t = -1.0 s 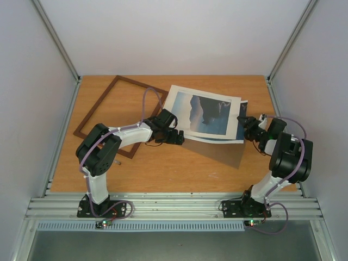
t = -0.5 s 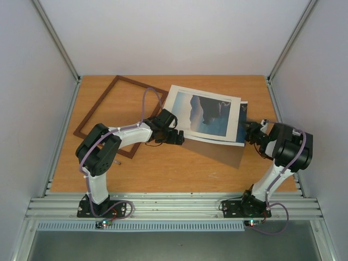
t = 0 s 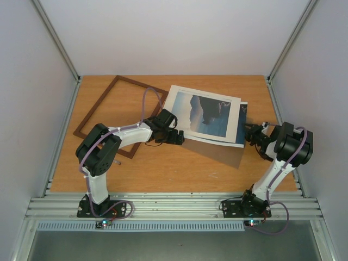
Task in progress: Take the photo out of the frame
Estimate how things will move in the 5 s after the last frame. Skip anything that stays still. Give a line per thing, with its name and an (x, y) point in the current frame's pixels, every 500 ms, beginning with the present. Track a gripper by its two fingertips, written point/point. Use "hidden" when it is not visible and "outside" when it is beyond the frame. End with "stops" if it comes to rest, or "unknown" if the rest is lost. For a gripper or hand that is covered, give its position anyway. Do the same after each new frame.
coastal landscape photo: (207, 117) (210, 117) (215, 118) (216, 118) (222, 118) (234, 119) (247, 115) (244, 107) (208, 92) (196, 107) (203, 121)
robot's left gripper: (169, 138)/(185, 140) (169, 138)/(185, 140) (169, 138)/(185, 140) (169, 139)/(185, 140) (165, 141)/(182, 143) (154, 130)/(172, 133) (142, 134)/(162, 137) (136, 132)/(156, 134) (128, 130)/(149, 131) stops
robot's right gripper: (241, 124)/(242, 126) (243, 124)/(243, 124) (244, 126)/(245, 129) (241, 127)/(242, 129) (248, 122)/(248, 122) (262, 115)/(262, 115) (272, 101)/(272, 101) (256, 88)/(256, 88) (217, 79)/(217, 79) (214, 94)/(214, 94) (231, 112)/(231, 112)

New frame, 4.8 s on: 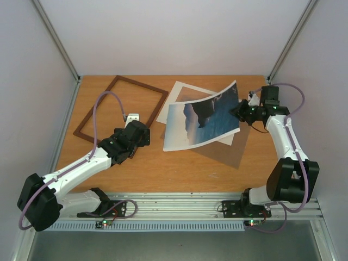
coastal landscape photo: (202, 121) (204, 121) (212, 117) (200, 123) (198, 128) (195, 130) (194, 131) stops
robot's left gripper: (126, 129)/(147, 130) (126, 129)/(147, 130) (126, 130)/(147, 130) (127, 130)/(148, 130) (128, 131)/(149, 131) (129, 131)/(150, 131) (128, 131)/(149, 131) (129, 132)/(149, 132) (119, 133)/(137, 126) (86, 132)/(104, 123) (71, 148)/(92, 139)
robot's right gripper: (229, 111)/(229, 111) (233, 118)/(233, 118) (237, 122)/(237, 122) (220, 135)/(221, 136) (210, 144)/(216, 150) (179, 155)/(192, 158) (168, 159)/(185, 159) (166, 156)/(185, 152) (208, 136)/(229, 135) (253, 134)/(281, 134) (263, 141)/(293, 141)

